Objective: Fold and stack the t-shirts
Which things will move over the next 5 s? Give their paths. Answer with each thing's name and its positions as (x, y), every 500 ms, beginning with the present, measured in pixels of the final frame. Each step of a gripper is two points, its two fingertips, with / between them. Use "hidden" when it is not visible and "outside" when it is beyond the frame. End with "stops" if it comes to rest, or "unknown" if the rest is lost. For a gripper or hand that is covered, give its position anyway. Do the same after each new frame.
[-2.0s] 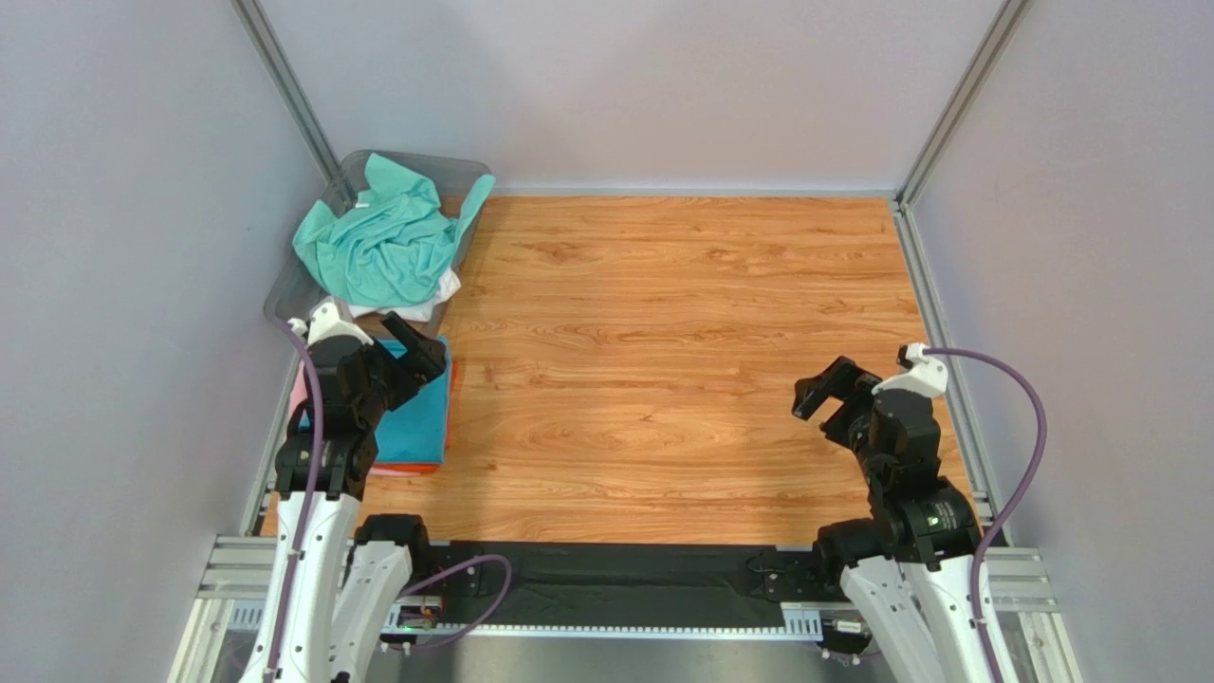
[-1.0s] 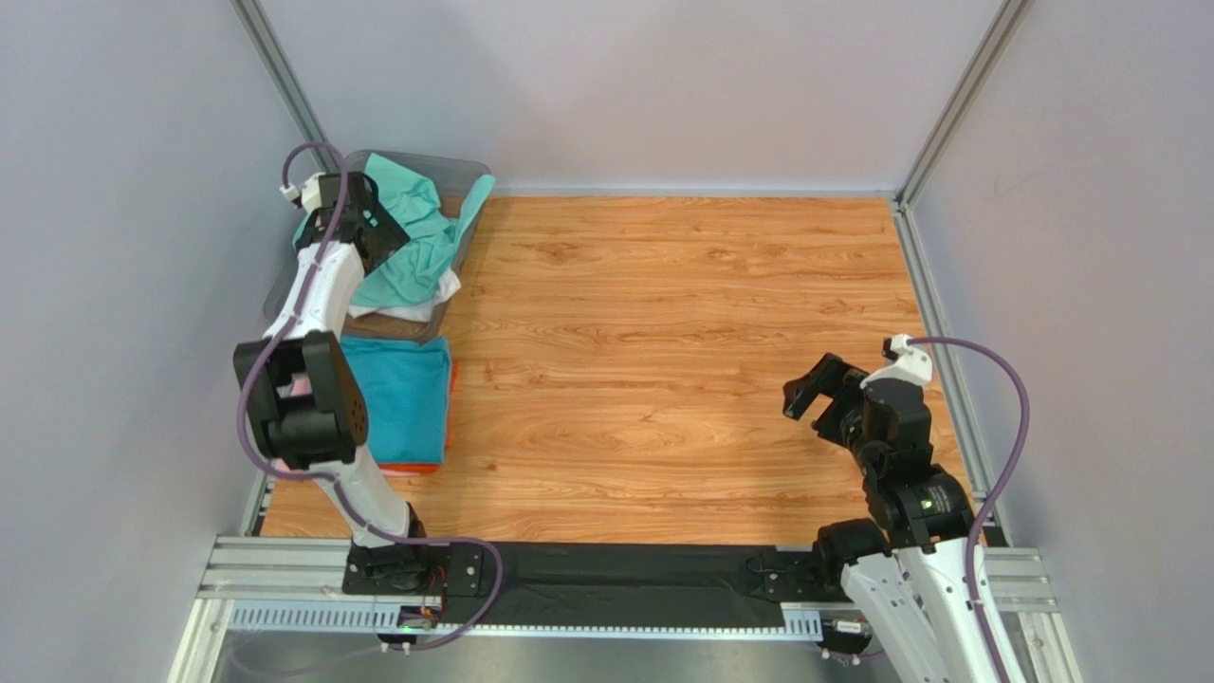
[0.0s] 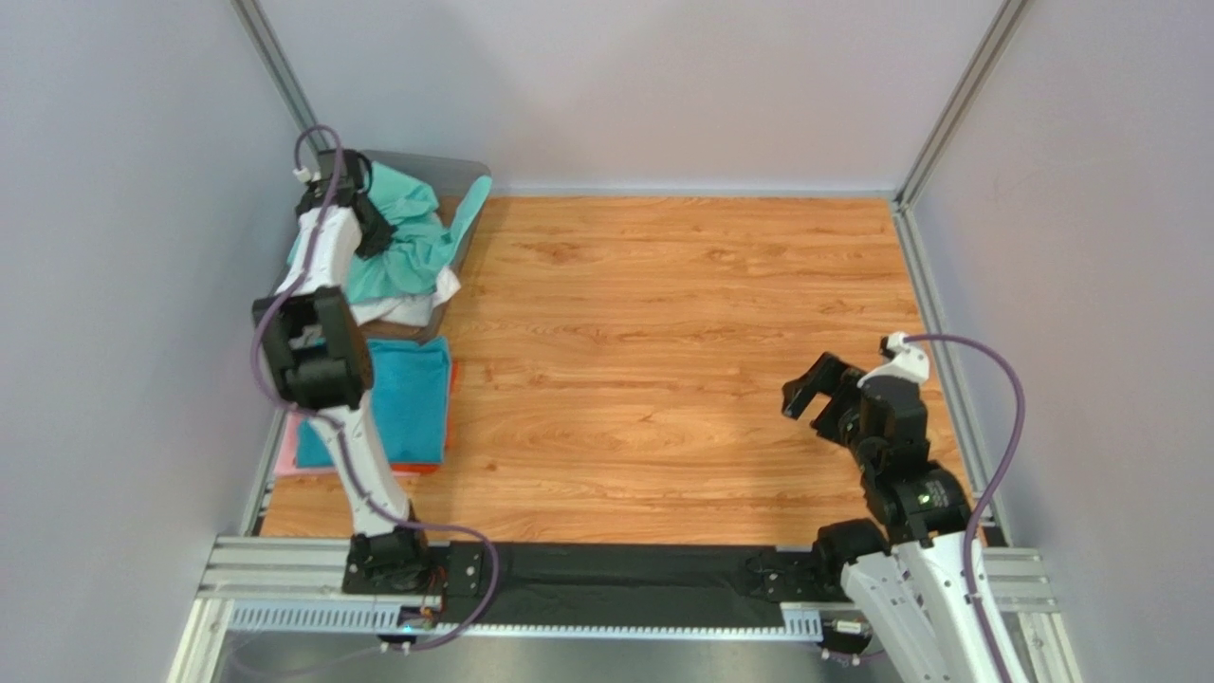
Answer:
mint green t-shirt: (391, 237) (406, 252) (428, 230) (622, 355) (706, 416) (706, 421) (706, 421) (683, 412) (630, 398) stops
robot's left gripper: (384, 247)/(384, 247) (384, 232)/(384, 232) (425, 155)/(425, 155) (630, 217)/(635, 222) (526, 353)/(574, 357) (581, 426)/(621, 430) (610, 424)/(634, 426) (588, 399)/(588, 399) (522, 370)/(569, 365) (478, 483)/(523, 471) (512, 467)/(521, 464)
robot's right gripper: (788, 386)/(839, 408) (789, 385)/(840, 405) (788, 384)/(839, 404) (798, 382)/(849, 403) (801, 382)/(853, 406) (790, 392)/(840, 420) (794, 394)/(844, 425) (787, 406)/(837, 436) (740, 432)/(788, 452) (702, 479)/(743, 487) (695, 478)/(717, 483)

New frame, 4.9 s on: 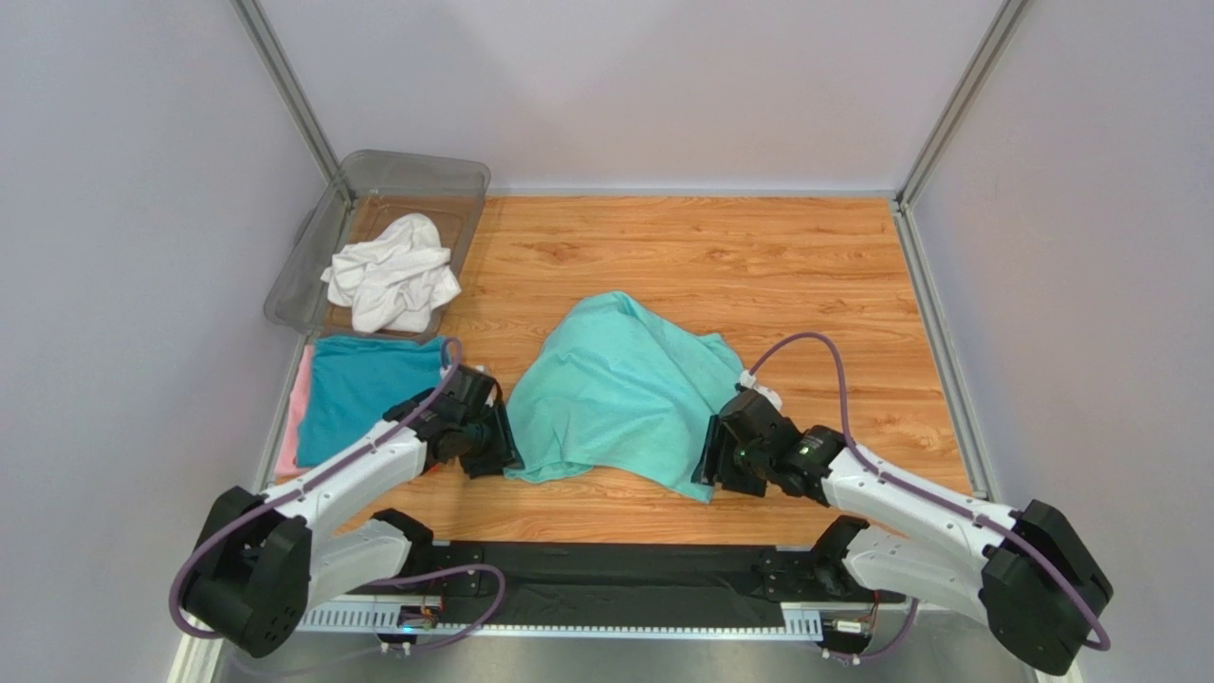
mint green t-shirt: (630, 398) (627, 395) (633, 355) (630, 313) (639, 303) (674, 185) (652, 288) (631, 359) (628, 368) (634, 366) (659, 385)
robot's left gripper: (505, 470)/(522, 464) (521, 455)/(521, 455) (501, 285)/(501, 285) (426, 177)/(426, 177) (509, 88)/(509, 88) (505, 73)/(505, 73) (524, 391)/(526, 391) (505, 416)/(546, 405) (522, 388)/(567, 378) (534, 407)/(576, 395) (610, 474)/(651, 473)
robot's right gripper: (694, 478)/(721, 484) (713, 472)/(713, 472) (755, 330)/(755, 330) (884, 228)/(884, 228) (819, 128)/(819, 128) (859, 79)/(859, 79) (772, 380)/(772, 380) (739, 410)/(787, 425) (679, 441)/(726, 454) (696, 412)/(743, 433) (744, 357)/(790, 380)

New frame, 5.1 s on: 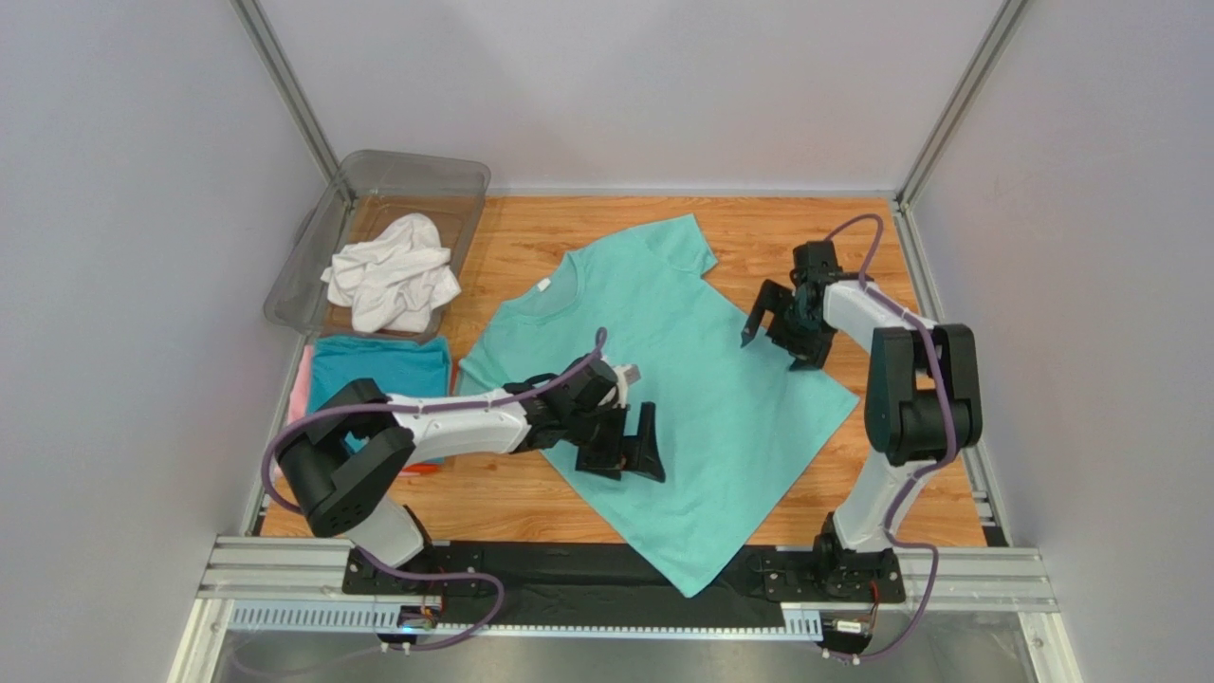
mint green t-shirt: (664, 389) (664, 389) (656, 385) (656, 350) (656, 342) (656, 341) (656, 341) (656, 341) (656, 341) (650, 347) (649, 349)
robot's left gripper: (622, 475)/(664, 476) (584, 385)/(631, 391) (528, 381)/(573, 372) (560, 388)/(601, 377) (575, 365)/(620, 358) (503, 459)/(548, 448) (507, 494)/(533, 485) (526, 484)/(532, 482) (531, 488)/(531, 488) (525, 501)/(525, 501) (527, 504)/(527, 504)
robot's right gripper: (745, 344)/(790, 366) (763, 338)/(811, 362) (731, 418)/(781, 438) (754, 337)/(800, 357) (761, 291)/(807, 307) (805, 331)/(853, 363) (790, 368)/(835, 401) (787, 379)/(832, 412) (790, 409)/(832, 448) (800, 437)/(826, 463) (808, 445)/(817, 454)

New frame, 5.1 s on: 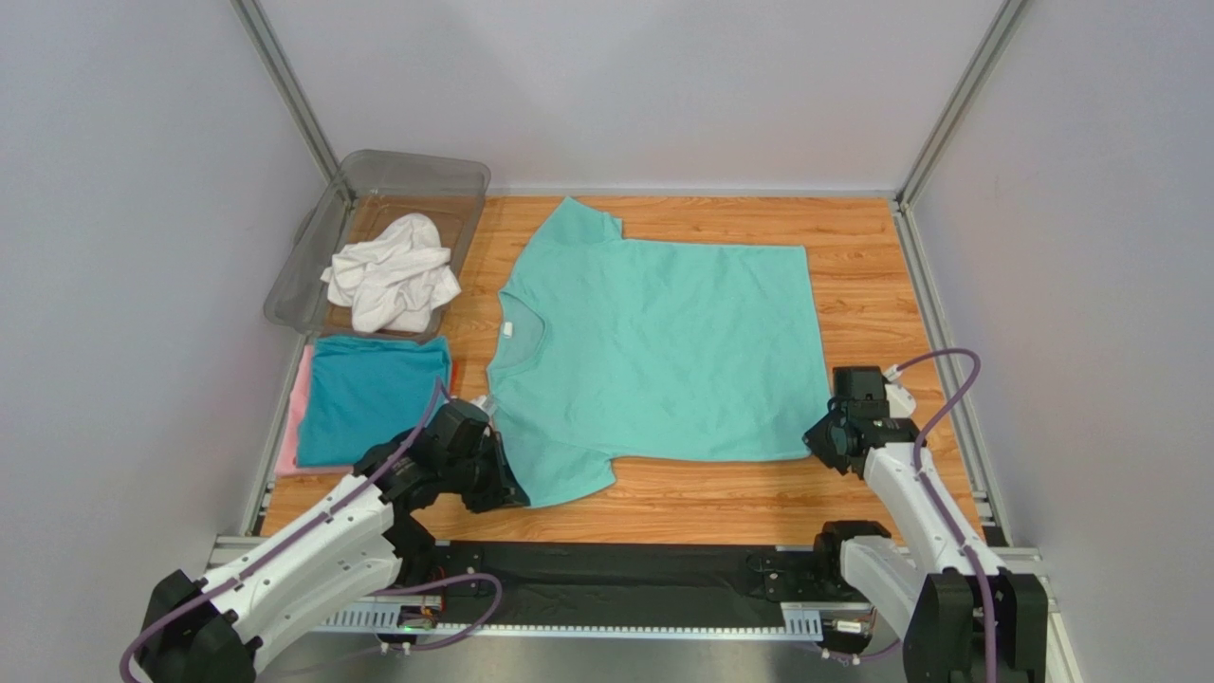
mint green t-shirt: (649, 349) (651, 341) (653, 325) (656, 316) (658, 313) (658, 311) (657, 319) (654, 334) (650, 387) (649, 399) (649, 400)
robot's left gripper: (527, 500)/(527, 500) (546, 432)/(546, 432) (551, 347)/(551, 347) (549, 314)/(549, 314) (549, 293)/(549, 293) (527, 280)/(571, 268) (551, 320)/(592, 305) (543, 378)/(583, 363) (523, 448)/(569, 435) (504, 324)/(555, 311) (519, 259)/(563, 249)
robot's right gripper: (813, 447)/(813, 447) (809, 425)/(809, 425) (808, 384)/(808, 384) (815, 352)/(815, 352) (813, 346)/(813, 346) (804, 305)/(846, 337) (758, 326)/(801, 352) (749, 366)/(792, 392) (756, 426)/(799, 457) (804, 340)/(853, 371) (807, 351)/(860, 379)

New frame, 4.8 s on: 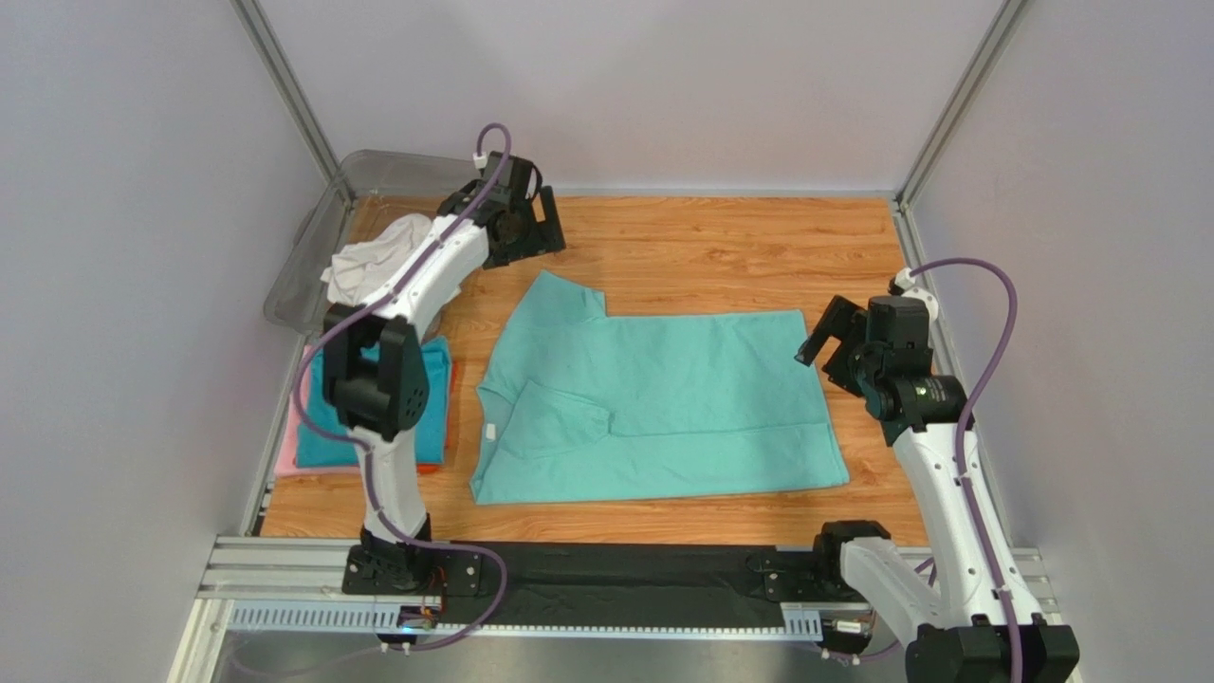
mint green t-shirt: (649, 400) (649, 400) (649, 400) (649, 400) (649, 402) (649, 401) (649, 402) (649, 403) (651, 407) (658, 416) (658, 427)
robot's left gripper: (510, 261)/(557, 248) (527, 274)/(560, 269) (537, 277)/(552, 275) (543, 275)/(550, 274) (546, 282)/(546, 282) (552, 267)/(552, 267) (547, 286)/(547, 286) (546, 289)/(546, 289) (540, 305)/(540, 305) (519, 348)/(519, 348) (509, 400)/(509, 400)
robot's right gripper: (805, 347)/(857, 376) (807, 355)/(860, 383) (806, 356)/(859, 384) (805, 357)/(859, 384) (800, 344)/(850, 371) (791, 291)/(820, 305) (793, 303)/(814, 312) (800, 312)/(801, 313) (806, 316)/(806, 316) (817, 335)/(817, 335) (821, 353)/(821, 353)

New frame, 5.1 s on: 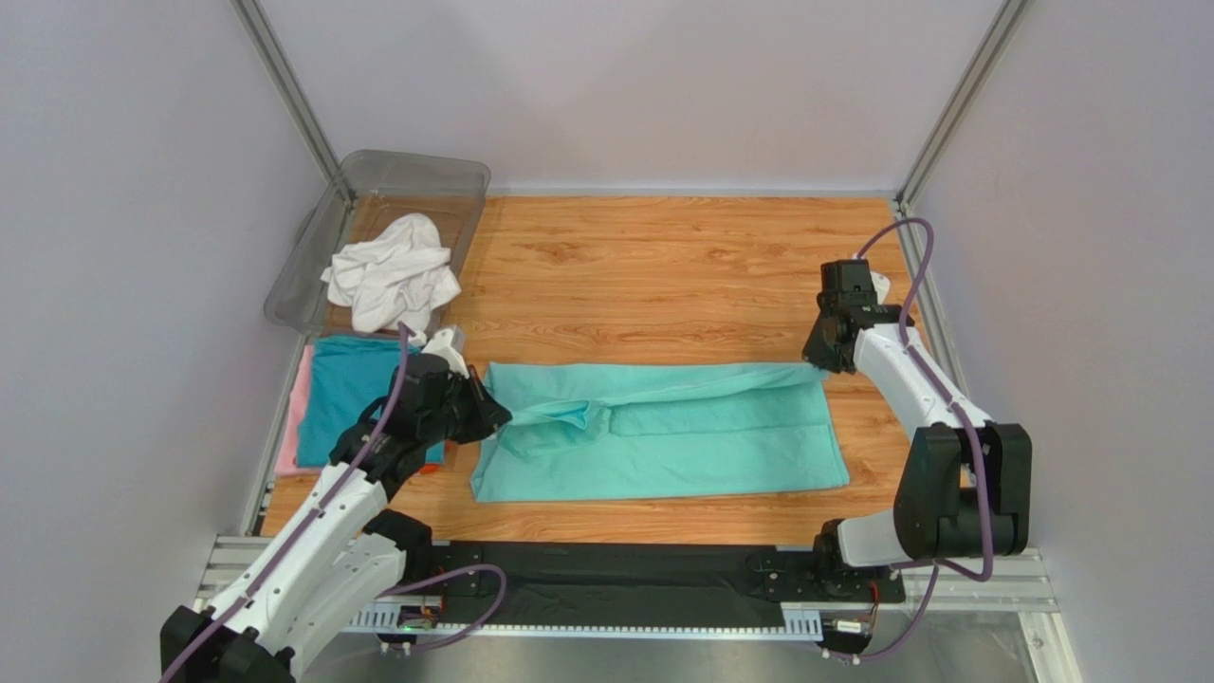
mint green t-shirt: (658, 431) (658, 434) (658, 434) (659, 431) (657, 423) (634, 433) (634, 433) (633, 431) (636, 416) (649, 377) (647, 376)
robot's left gripper: (509, 415)/(509, 415) (502, 453)/(512, 449) (494, 447)/(533, 430) (531, 437)/(574, 421) (560, 352)/(604, 339) (592, 308)/(634, 297) (532, 261)/(583, 254) (487, 415)/(534, 405) (491, 435)/(536, 423) (514, 429)/(557, 418) (540, 464)/(581, 462)
robot's right gripper: (820, 363)/(820, 363) (814, 397)/(821, 400) (777, 368)/(827, 392) (733, 381)/(778, 401) (713, 438)/(759, 454) (629, 525)/(674, 507) (643, 390)/(695, 386) (597, 337)/(643, 320) (602, 328)/(648, 315) (650, 291)/(697, 296) (650, 277)/(701, 278)

